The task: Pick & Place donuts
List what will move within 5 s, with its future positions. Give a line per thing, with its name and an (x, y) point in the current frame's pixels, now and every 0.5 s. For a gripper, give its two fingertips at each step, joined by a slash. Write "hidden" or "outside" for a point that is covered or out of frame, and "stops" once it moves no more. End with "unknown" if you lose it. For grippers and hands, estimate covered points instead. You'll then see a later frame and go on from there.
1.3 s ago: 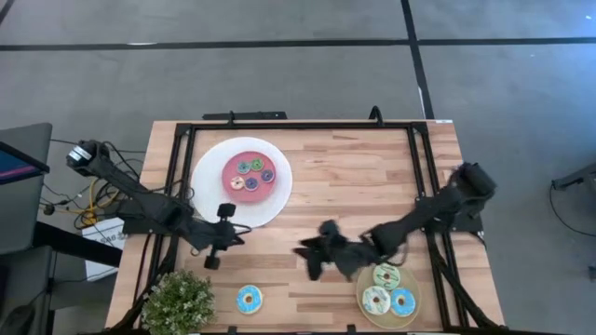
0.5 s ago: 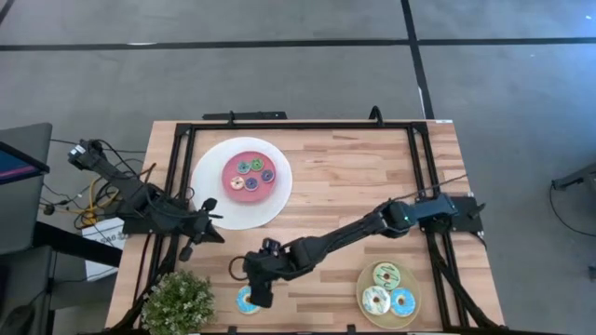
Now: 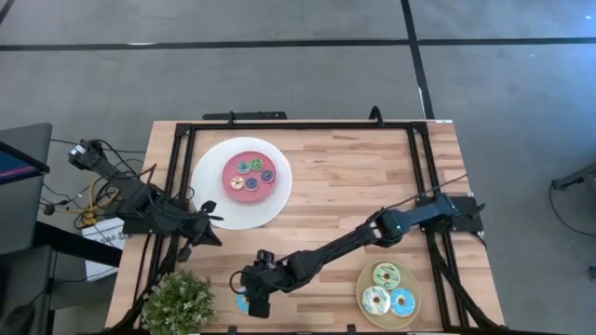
blue frosted donut: (249, 299) (248, 299) (248, 300) (248, 300) (249, 299) hidden (292, 284) (294, 284) hidden hidden (294, 284)
robot's right gripper: (245, 296)/(247, 280) (249, 296)/(249, 279) (250, 297)/(251, 280) (250, 299)/(252, 283) (251, 296)/(252, 287) (265, 290)/(268, 280) (302, 299)/(305, 290) (306, 284)/(313, 273) (295, 289)/(308, 271) (291, 281)/(303, 263) (290, 282)/(301, 264)

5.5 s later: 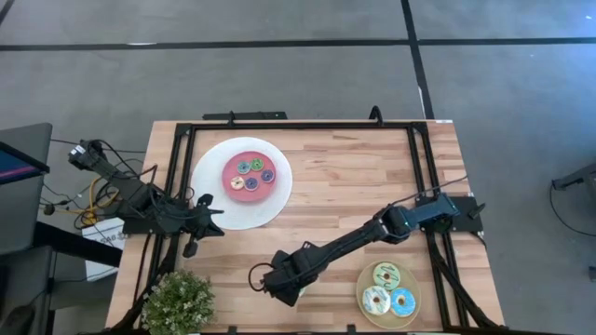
robot's right gripper: (291, 284)/(301, 265) (292, 282)/(300, 265) (292, 282)/(301, 266) (293, 281)/(300, 267) (293, 279)/(299, 268) (296, 282)/(302, 272) (292, 285)/(302, 268) (291, 282)/(300, 266) (292, 279)/(298, 269) (295, 279)/(298, 272) (318, 267)/(322, 261)

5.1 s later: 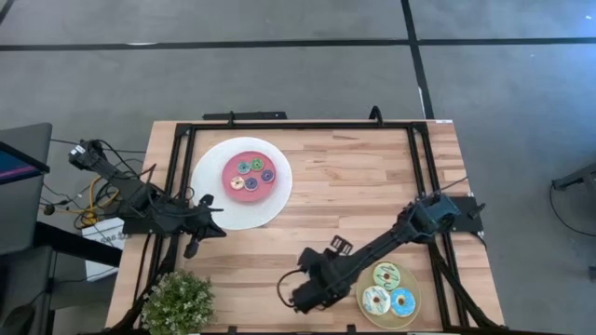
robot's left gripper: (226, 235)/(226, 235) (228, 232)/(228, 232) (230, 224)/(230, 224) (231, 222)/(231, 222) (231, 220)/(231, 220) (231, 203)/(231, 203) (239, 208)/(239, 208) (231, 193)/(231, 193) stops
robot's right gripper: (322, 266)/(326, 260) (366, 271)/(369, 267) (397, 287)/(400, 283) (397, 286)/(402, 281) (399, 289)/(410, 275) (384, 250)/(392, 240) (341, 219)/(342, 218) (328, 209)/(328, 209) (345, 203)/(345, 203) (358, 200)/(358, 200) (362, 202)/(362, 202)

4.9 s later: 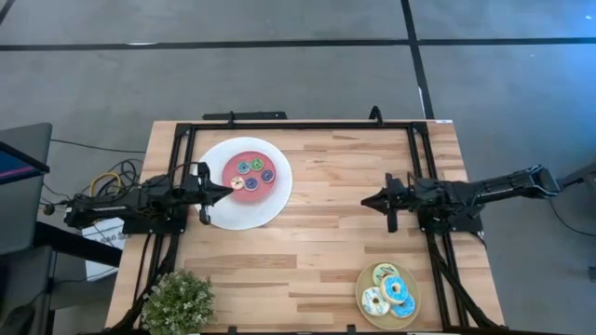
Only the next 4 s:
robot's right gripper: (360, 203)/(360, 203) (373, 194)/(373, 194) stops

